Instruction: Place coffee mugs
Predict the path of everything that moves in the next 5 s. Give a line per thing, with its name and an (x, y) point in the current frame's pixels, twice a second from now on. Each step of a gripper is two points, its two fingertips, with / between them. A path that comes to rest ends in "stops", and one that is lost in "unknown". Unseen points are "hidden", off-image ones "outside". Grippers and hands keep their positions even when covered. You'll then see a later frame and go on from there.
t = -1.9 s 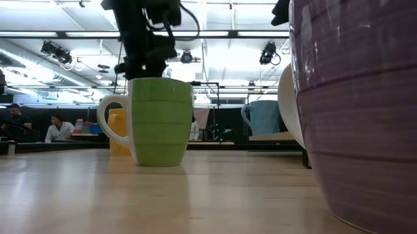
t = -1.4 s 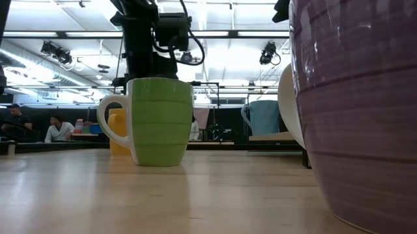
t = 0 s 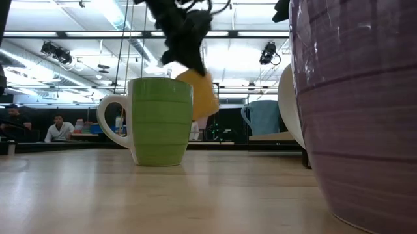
yellow mug: (194, 95) (240, 82) (254, 92) (268, 103) (268, 110) (270, 111) stops
robot's left gripper: (203, 75)/(205, 74) (247, 64)/(248, 63) (271, 76)/(272, 75) (276, 85)/(277, 85) (275, 95)/(276, 94) (277, 93)/(279, 92) (279, 91)/(282, 90) (283, 87)/(286, 86) (270, 60)/(273, 57) (233, 21)/(233, 14) (222, 21)/(220, 14)
robot's right gripper: (276, 5)/(275, 15) outside outside outside outside outside outside outside outside outside outside

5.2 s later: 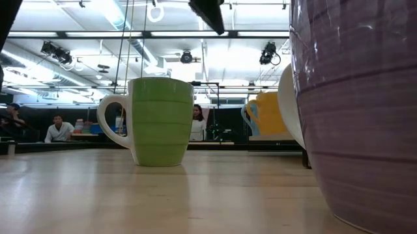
robot's left gripper: (221, 34)/(218, 28) (230, 30)/(228, 23) (230, 30)/(228, 23) (230, 30)/(228, 23) outside outside (90, 33)/(82, 23) (87, 56)/(79, 47) stops
robot's right gripper: outside outside outside outside outside outside outside outside outside (377, 40)/(377, 40) (368, 68)/(367, 69)

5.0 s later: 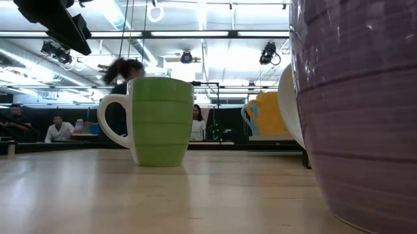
robot's right gripper: (368, 68)/(367, 69) (361, 82)/(361, 82) (356, 87)/(355, 87) (357, 88)/(355, 89) (358, 87)/(353, 89) (364, 86)/(358, 89) (354, 58)/(349, 64) outside outside outside outside

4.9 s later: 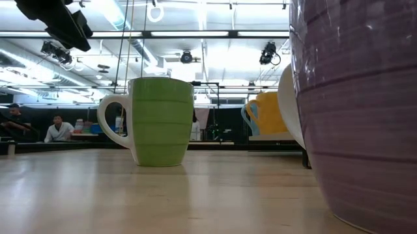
purple and white mug: (371, 104) (371, 104) (371, 104) (373, 89) (375, 74) (377, 62) hidden hidden hidden (384, 21) (388, 42)
robot's right gripper: outside outside outside outside outside outside outside outside outside (411, 11)/(411, 11) (398, 30)/(398, 30)

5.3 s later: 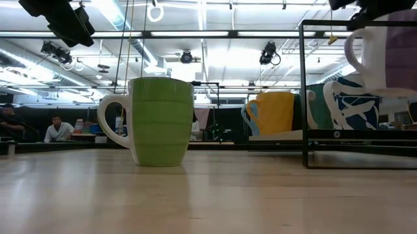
purple and white mug: (391, 54) (389, 74) (388, 85) (387, 92) (385, 93) stops
robot's left gripper: (90, 45)/(82, 33) (91, 45)/(82, 33) (91, 45)/(82, 34) (91, 44)/(82, 33) (91, 44)/(82, 32) (91, 44)/(82, 32) (91, 44)/(82, 32) (92, 43)/(83, 31) (121, 18)/(115, 3) (151, 56)/(152, 45) (151, 96)/(152, 88)
robot's right gripper: (394, 42)/(394, 42) (385, 60)/(385, 60) (380, 71)/(379, 71) (376, 74)/(375, 75) (377, 74)/(374, 75) (380, 73)/(371, 76) (381, 73)/(372, 76) (370, 56)/(361, 60) (358, 35)/(352, 41) (345, 29)/(339, 35) (345, 29)/(339, 35)

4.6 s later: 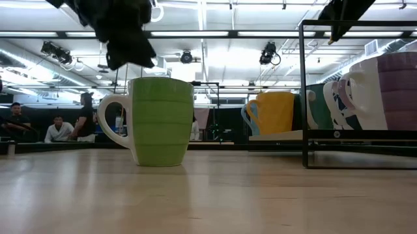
light green mug with white handle: (152, 122) (152, 122) (143, 119) (140, 109) (176, 76) (242, 48) (279, 76) (279, 99) (280, 102) (281, 103) (283, 105)
robot's left gripper: (153, 67)/(153, 57) (150, 99)/(152, 92) (143, 113)/(144, 106) (142, 120)/(143, 118) (172, 88)/(173, 86) (242, 55)/(243, 54) (272, 83)/(273, 82) (268, 101)/(269, 100) (269, 101)/(271, 100) (270, 100)/(274, 98) (269, 100)/(276, 97)
robot's right gripper: (345, 29)/(339, 35) (345, 29)/(339, 35) (342, 27)/(336, 34) (340, 26)/(334, 33) (341, 24)/(335, 31) (341, 9)/(336, 16) (342, 6)/(337, 13) (337, 2)/(333, 9) stops

